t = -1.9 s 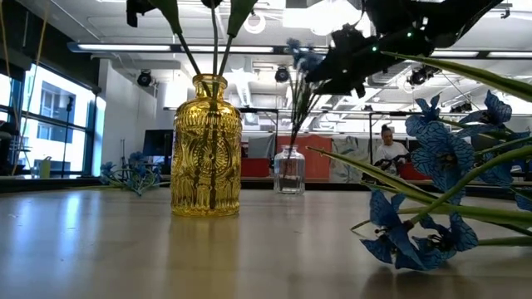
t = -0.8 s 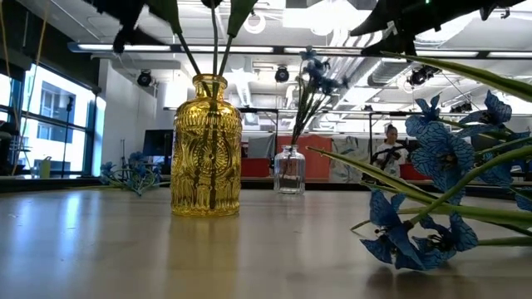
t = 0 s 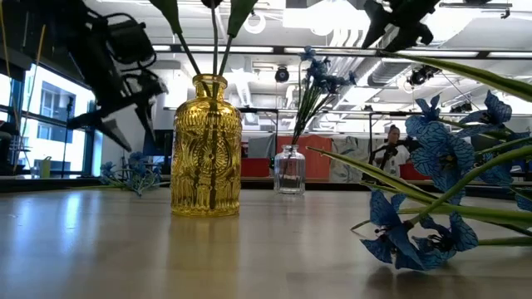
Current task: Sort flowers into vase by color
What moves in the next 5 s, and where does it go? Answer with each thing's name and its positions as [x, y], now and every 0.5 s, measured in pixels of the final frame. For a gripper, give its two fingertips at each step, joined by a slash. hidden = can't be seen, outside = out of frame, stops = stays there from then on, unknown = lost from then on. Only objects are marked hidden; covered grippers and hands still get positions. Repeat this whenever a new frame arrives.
blue flower sprig: [131, 175] [131, 175] [130, 175] [169, 102] [222, 56] [266, 51] [281, 61] [284, 68] [282, 79] [279, 89] [277, 100]
robot's left gripper: [131, 148]/[152, 140] [121, 189]/[145, 181] [123, 198]/[138, 194] [167, 142]/[167, 142] [220, 67]/[220, 67] [275, 59]/[275, 59] [286, 75]/[286, 75] [286, 86]/[286, 86] [288, 92]/[289, 90] [284, 110]/[289, 104] [242, 119]/[245, 113]
robot's right gripper: [362, 51]/[380, 58] [380, 64]/[400, 68] [378, 64]/[398, 70] [370, 61]/[388, 71] [343, 21]/[355, 40] [337, 7]/[347, 28] stops

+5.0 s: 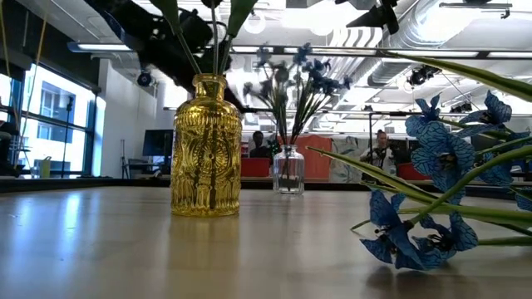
blue flower sprig: [459, 183] [459, 183] [459, 183] [459, 183] [459, 183] [422, 133] [379, 74] [331, 37] [305, 53] [298, 66] [291, 79]
robot's left gripper: [242, 119]/[245, 113] [204, 117]/[209, 106] [199, 110]/[205, 98] stops
robot's right gripper: [336, 5]/[345, 27] [359, 23]/[368, 53] outside/[521, 46] outside outside outside [388, 105]/[388, 105] [315, 63]/[315, 63] [290, 82]/[290, 82] [293, 102]/[293, 102] [294, 109]/[297, 112]

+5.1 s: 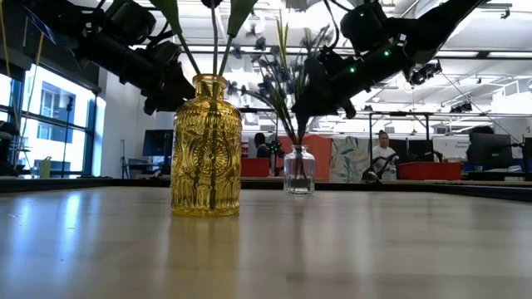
robot's left gripper: [197, 112]/[203, 102] [190, 94]/[197, 84] [179, 68]/[185, 57] [198, 49]/[199, 31] [174, 46]/[174, 44] [161, 46]/[161, 46] [162, 47]/[162, 47] [162, 47]/[162, 47] [162, 48]/[162, 48] [144, 33]/[144, 33] [136, 26]/[136, 25]
robot's right gripper: [292, 110]/[297, 114] [298, 93]/[309, 104] [329, 66]/[336, 79] [347, 35]/[349, 58] [359, 22]/[356, 43] [405, 45]/[404, 48] [400, 16]/[400, 16] [427, 41]/[427, 41] [429, 86]/[429, 86] [443, 42]/[443, 42] [443, 51]/[442, 51]

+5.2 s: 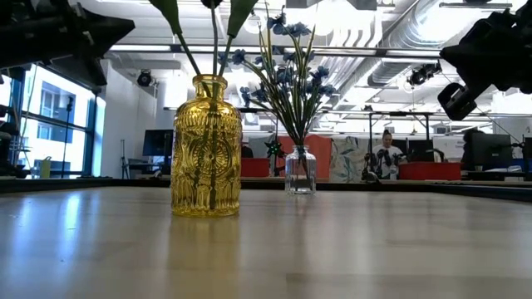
robot's left gripper: [136, 26]/[136, 26] [134, 21]/[134, 21] [137, 65]/[137, 65] [137, 71]/[136, 71] stops

